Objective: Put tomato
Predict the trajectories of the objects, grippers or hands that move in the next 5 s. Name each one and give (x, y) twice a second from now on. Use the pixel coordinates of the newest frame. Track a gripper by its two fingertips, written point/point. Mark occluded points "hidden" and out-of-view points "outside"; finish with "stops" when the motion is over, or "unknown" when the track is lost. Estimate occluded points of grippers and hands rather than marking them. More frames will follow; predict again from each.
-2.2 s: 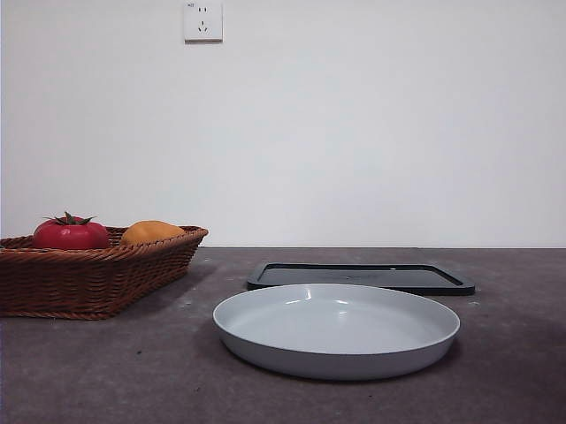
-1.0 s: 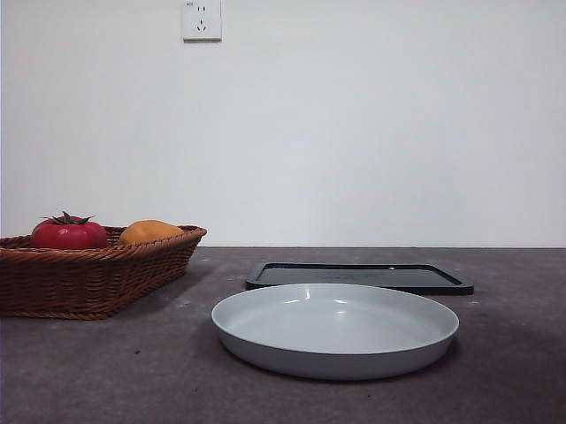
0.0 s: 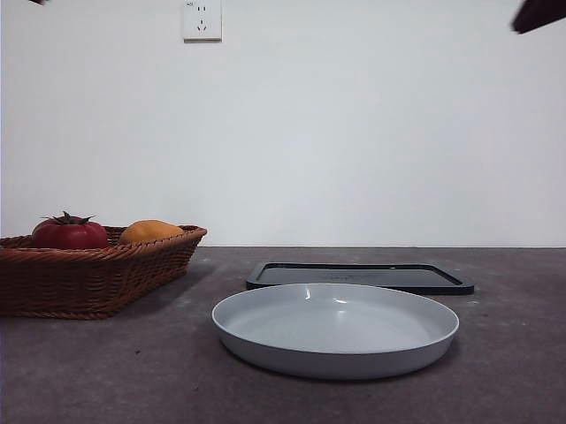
red tomato: (71, 249) (71, 249) (71, 249) (71, 249) (71, 249) (71, 249) (70, 249) (128, 199) (235, 154) (308, 219) (319, 274)
left gripper: (41, 4)/(47, 0) (76, 56)/(97, 39) (60, 81)/(118, 36) (29, 106)/(114, 56) (21, 161)/(104, 138) (40, 218)/(112, 217) (51, 247)/(113, 251) (104, 207)/(171, 209) (205, 165)/(285, 163) (275, 226)/(366, 230) (287, 277)/(375, 290)
right gripper: (512, 26)/(518, 34) (457, 33)/(473, 46) (436, 22)/(485, 53) (424, 14)/(497, 61) stops

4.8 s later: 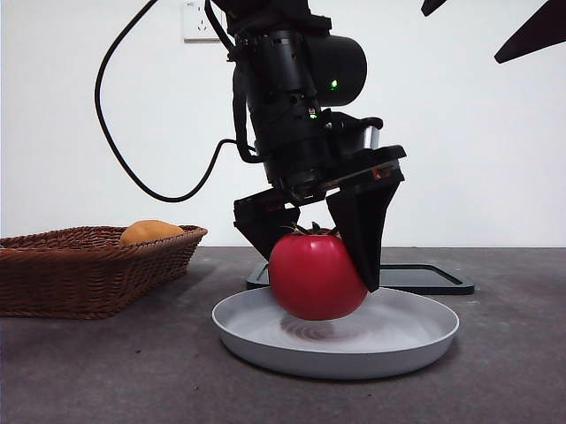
red tomato: (317, 275) (322, 278) (326, 290) (326, 290) (326, 290) (326, 290) (326, 290) (326, 290) (326, 290) (329, 290) (325, 264)
left gripper: (286, 277)/(374, 291) (286, 277)/(378, 289) (278, 269)/(378, 273) (256, 193)/(334, 170) outside outside outside outside outside outside outside
right gripper: (424, 14)/(497, 61) (423, 13)/(496, 60) (421, 11)/(493, 57) (421, 11)/(493, 57) (421, 11)/(493, 57) (421, 11)/(493, 57) (421, 11)/(493, 57) (338, 61)/(410, 112) (263, 164)/(344, 194) (271, 286)/(364, 277) (294, 274)/(368, 260)

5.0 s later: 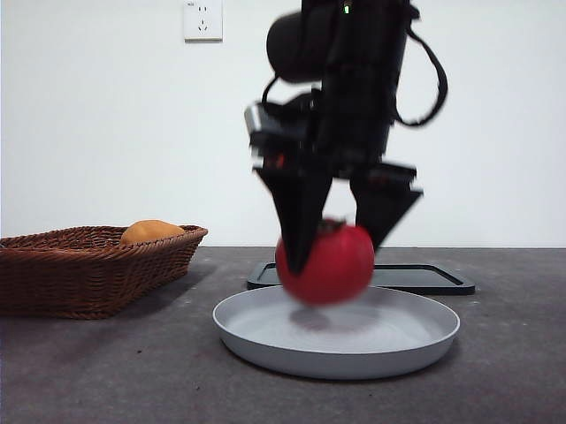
red tomato: (325, 262) (340, 245) (350, 246) (351, 252) stops
right gripper: (295, 273)/(368, 259) (316, 254)/(373, 246) (328, 254)/(378, 249) (326, 210)/(383, 212) (322, 94)/(384, 106) outside outside outside outside outside outside

